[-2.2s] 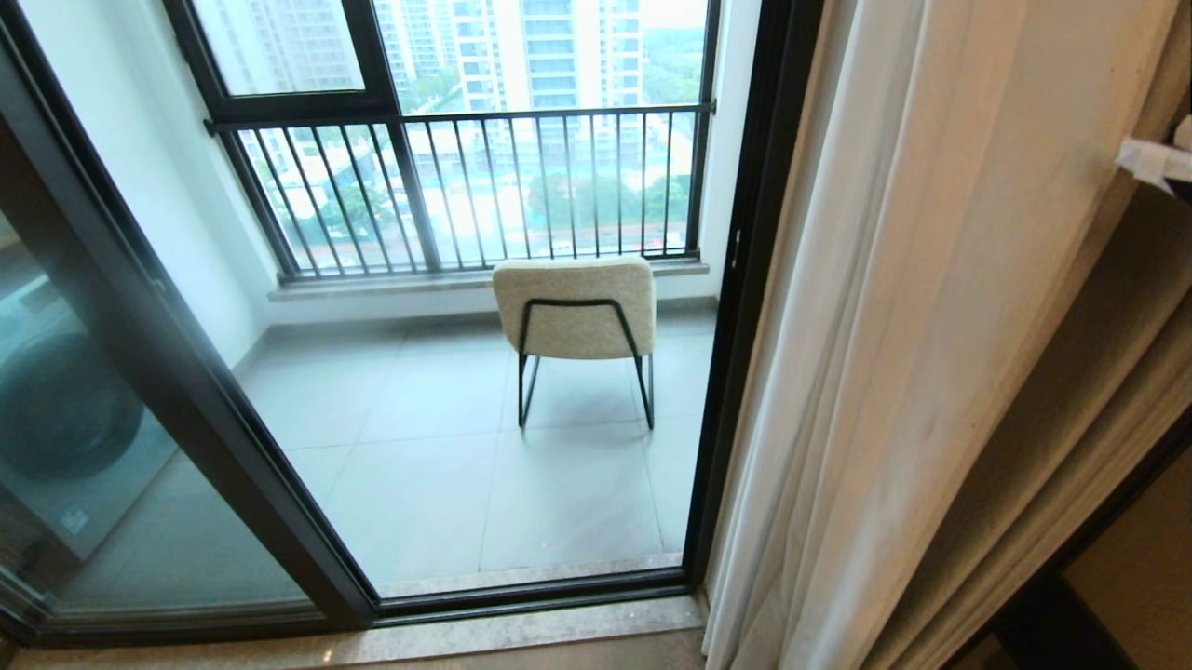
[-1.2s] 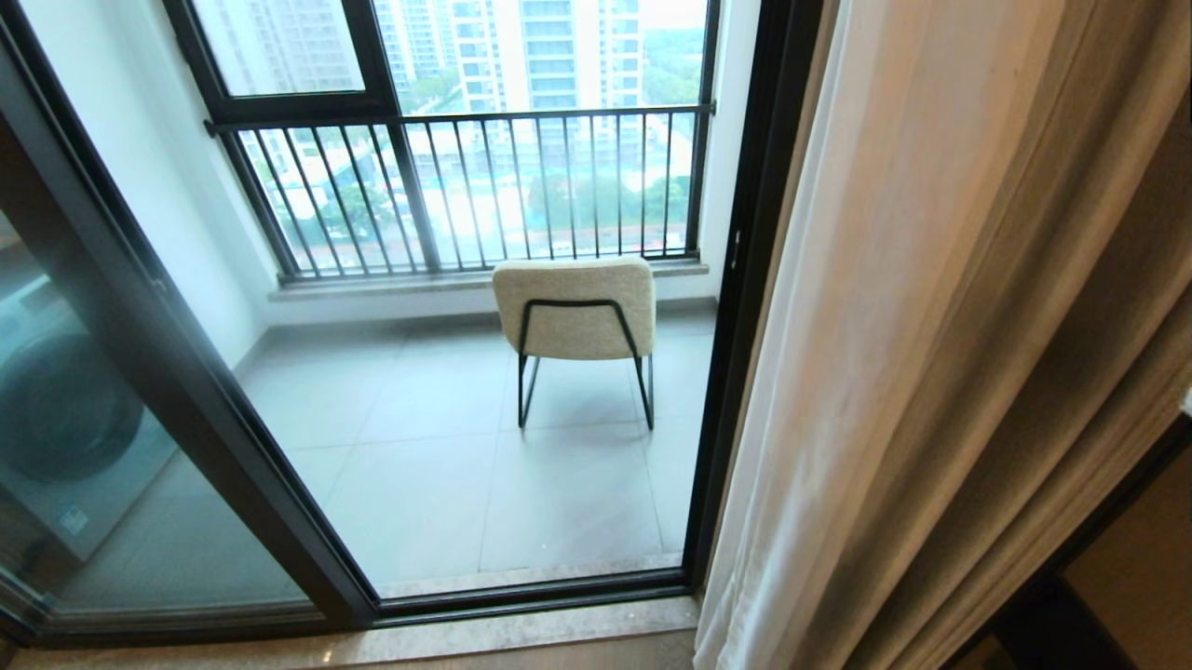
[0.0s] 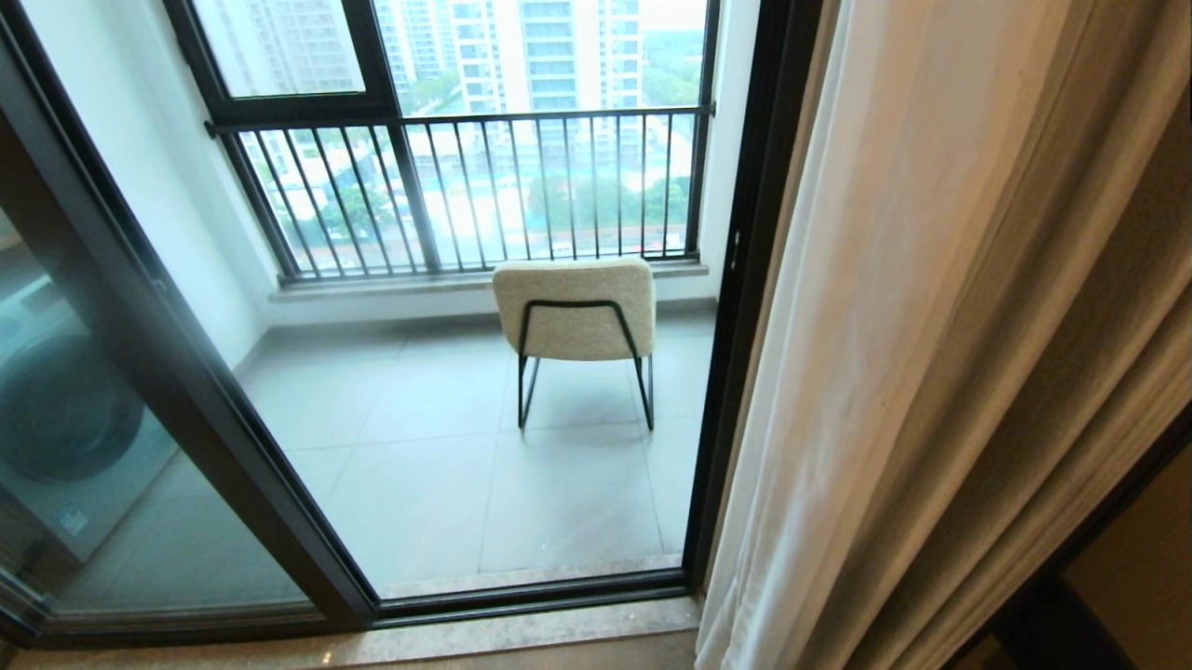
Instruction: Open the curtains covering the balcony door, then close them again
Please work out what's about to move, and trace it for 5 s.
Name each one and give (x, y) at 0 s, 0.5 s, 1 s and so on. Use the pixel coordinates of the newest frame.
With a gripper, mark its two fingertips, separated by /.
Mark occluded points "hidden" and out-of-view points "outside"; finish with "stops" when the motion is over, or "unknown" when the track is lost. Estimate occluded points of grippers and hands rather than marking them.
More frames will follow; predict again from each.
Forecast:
robot's right gripper: outside outside outside outside outside outside outside outside outside outside (1064, 155)/(1143, 118)

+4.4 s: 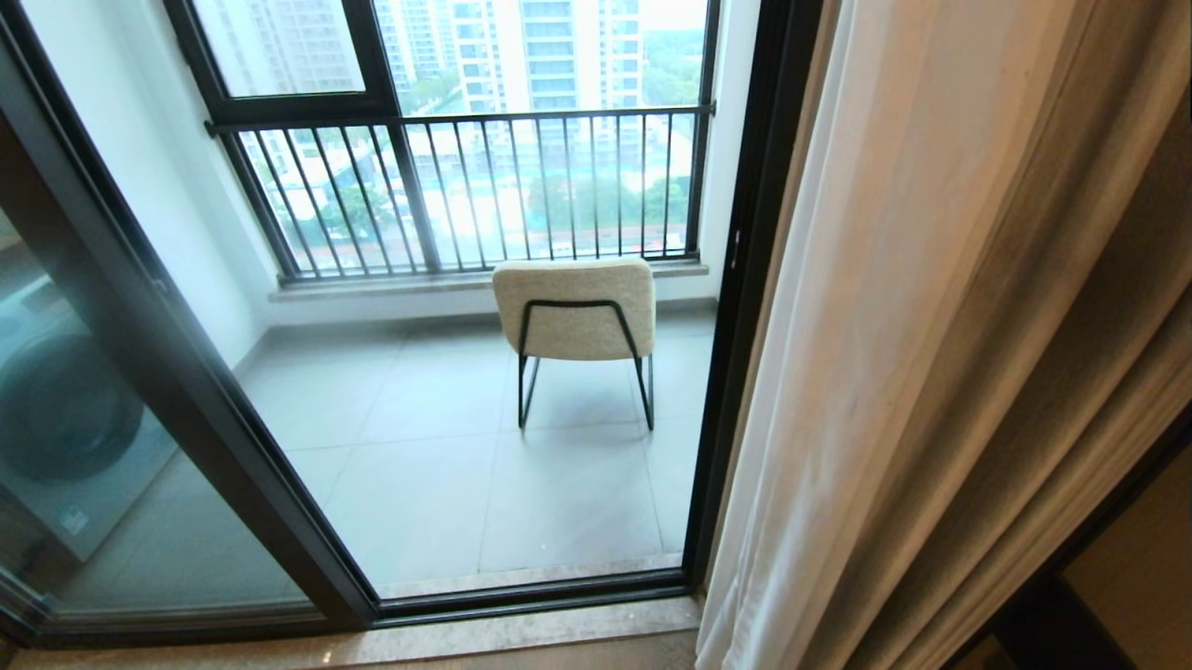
white sheer curtain: (864, 287) (864, 287) (864, 287) (864, 287) (861, 290) (853, 298) (853, 298) (861, 295) (878, 289) (889, 289) (895, 289)
robot's right gripper: outside (1092, 160)/(1167, 124) (980, 164)/(1055, 136) (915, 163)/(984, 143) (872, 145)/(939, 125) (852, 150)/(917, 130) (884, 117)/(905, 111) (931, 62)/(934, 61) (979, 34)/(983, 34) (1000, 24)/(1003, 23) (1010, 14)/(1014, 14)

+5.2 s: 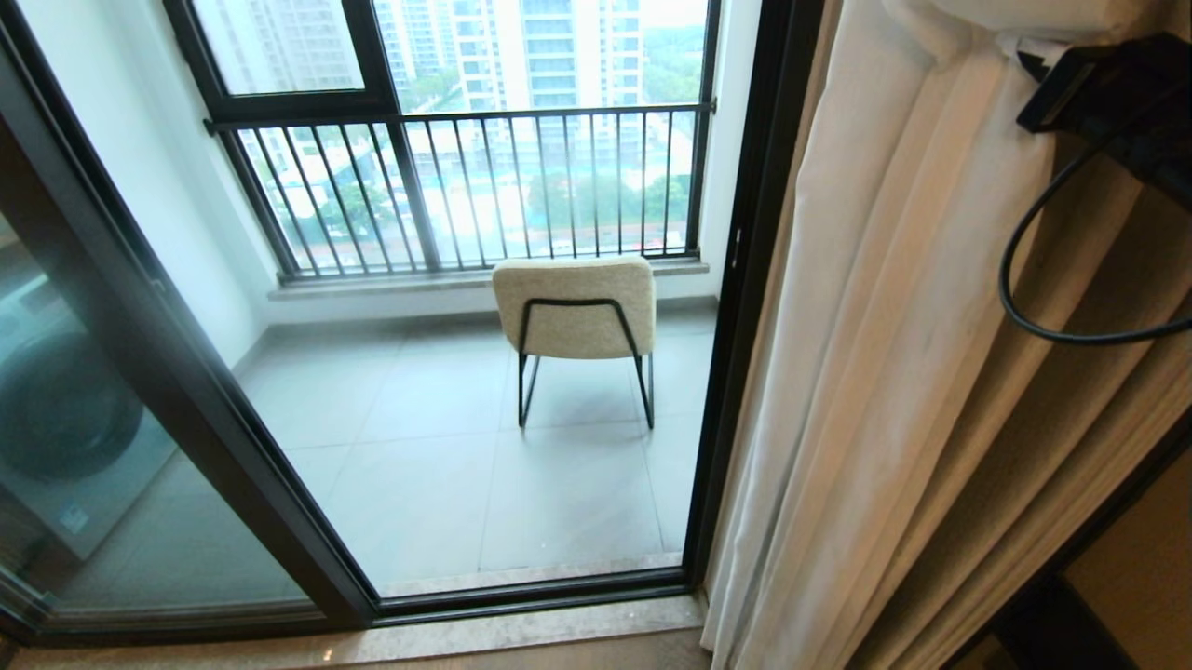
white sheer curtain: (898, 289) (899, 289) (898, 289) (905, 293) (918, 302) (940, 318) (958, 331) (969, 338) (977, 341) (984, 342) (989, 342)
robot's right gripper: (1019, 9)/(1022, 8) (1026, 8)/(1030, 7) (1022, 16)/(1025, 16) (1015, 24)/(1019, 23) (1014, 25)/(1018, 25) (1012, 29)/(1016, 29) (1013, 29)/(1016, 28) (1011, 32)/(1015, 32) (1009, 36)/(1012, 36) stops

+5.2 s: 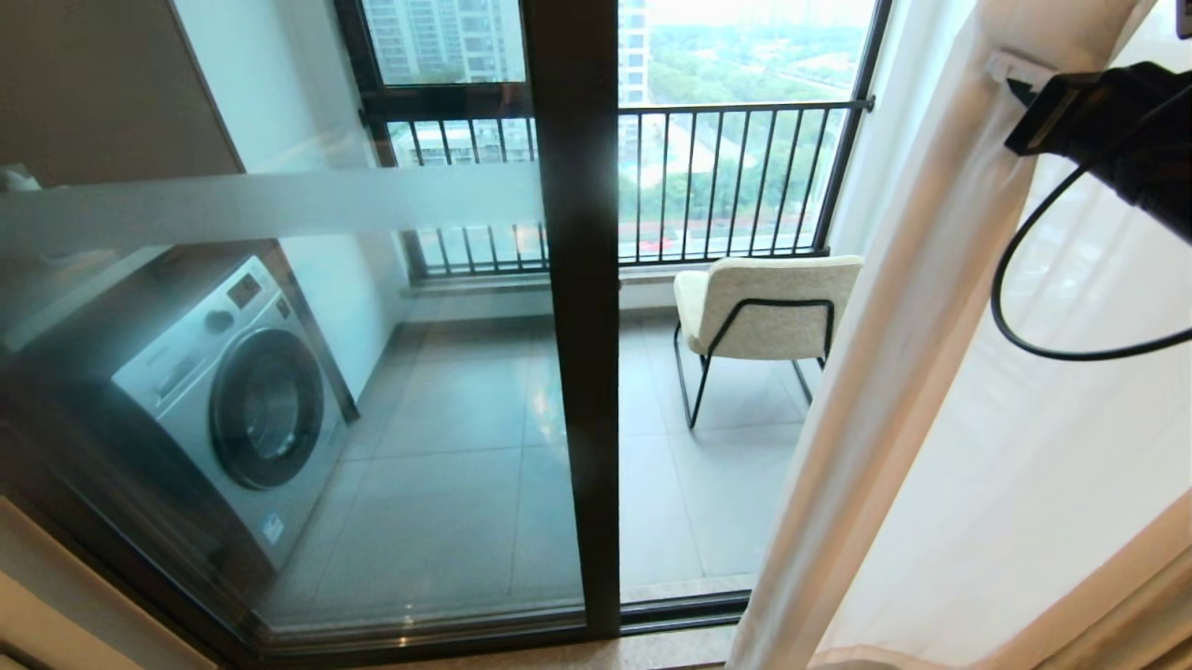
white sheer curtain: (991, 342) (994, 348) (995, 351) (992, 354) (987, 353) (988, 352) (989, 354) (969, 343) (946, 334) (916, 329) (892, 325)
robot's right gripper: (1003, 40)/(1007, 40) (1002, 40)/(1006, 40) (1003, 39)/(1006, 39) (1002, 41)/(1006, 40) (1004, 39)/(1008, 39) (1015, 28)/(1019, 27) outside outside outside outside (657, 8)/(660, 6)

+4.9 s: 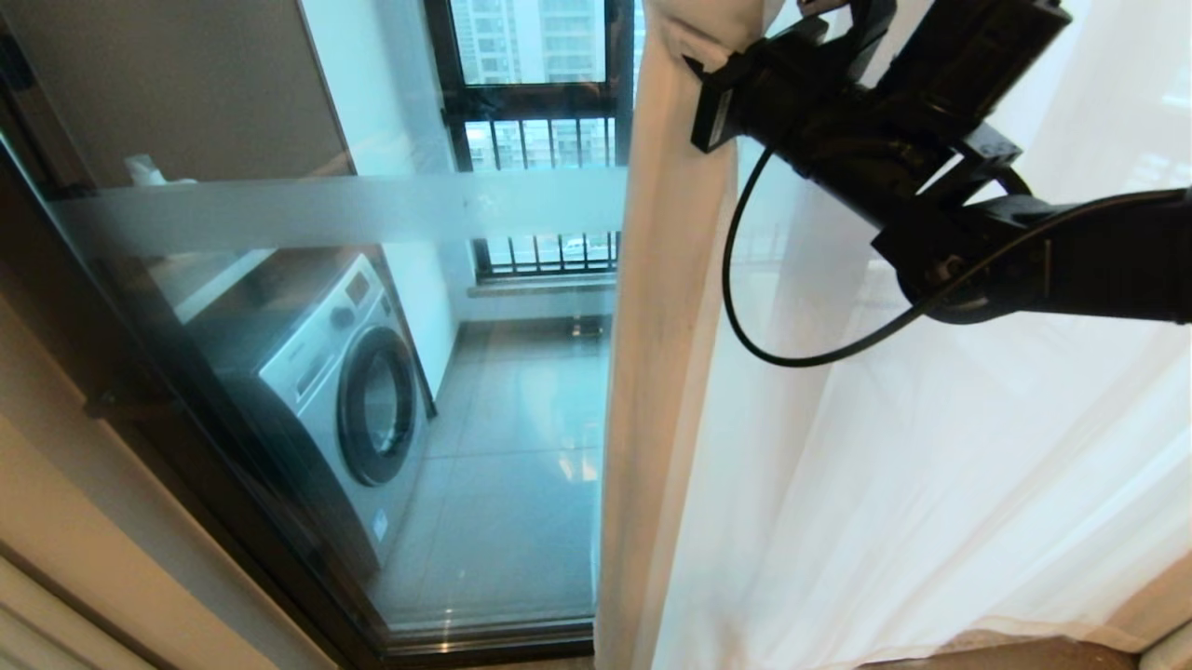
white sheer curtain: (894, 326) (886, 324) (873, 322) (872, 322) (877, 323) (885, 323) (883, 321) (864, 322) (857, 325) (876, 326) (906, 326)
robot's right gripper: (672, 7)/(675, 4) (622, 14)/(626, 12) (578, 24)/(582, 22) (577, 25)/(581, 23) (611, 33)/(615, 31) (644, 55)/(647, 53) (579, 38)/(583, 36) (525, 57)/(529, 54) (528, 57)/(532, 54) (600, 76)/(603, 74) (687, 124)/(690, 122)

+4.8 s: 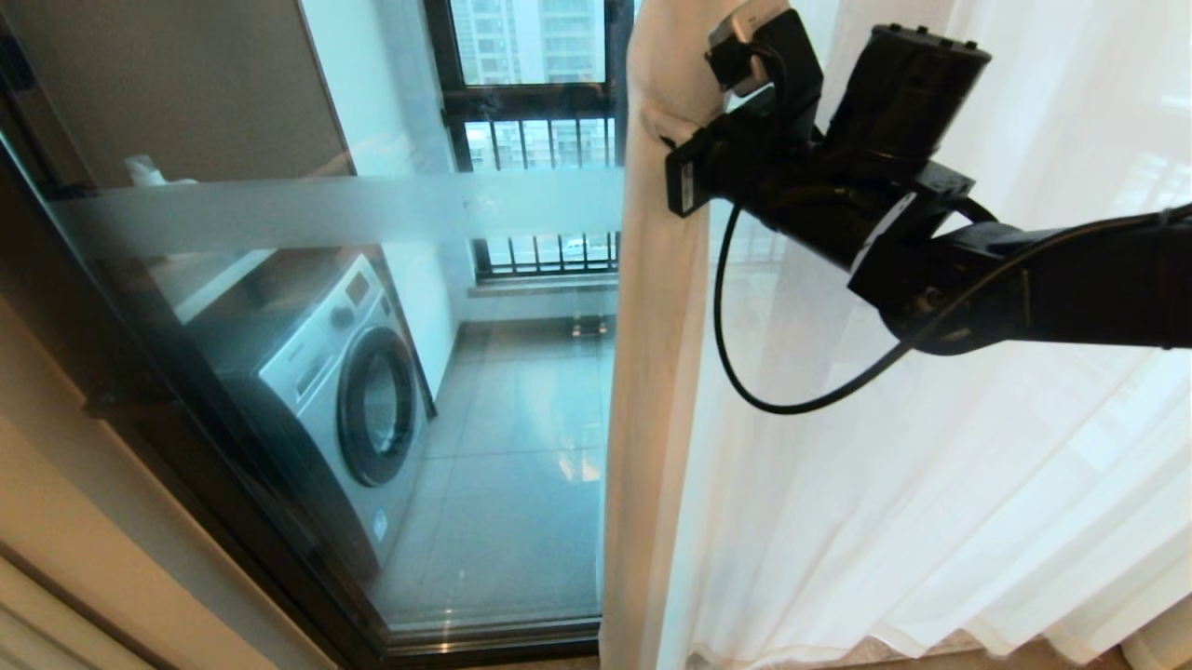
white sheer curtain: (894, 326) (924, 327) (948, 331) (963, 339) (982, 347) (1006, 355) (1030, 363) (1028, 360) (1026, 357) (1015, 354) (1003, 351)
robot's right gripper: (645, 103)/(648, 101) (736, 122)/(739, 120) (736, 133)/(752, 126) (733, 154)/(797, 125) (796, 218)/(885, 171) (937, 293)/(1030, 240) (1075, 341)/(1079, 339) (1164, 443)/(1167, 441) outside outside outside

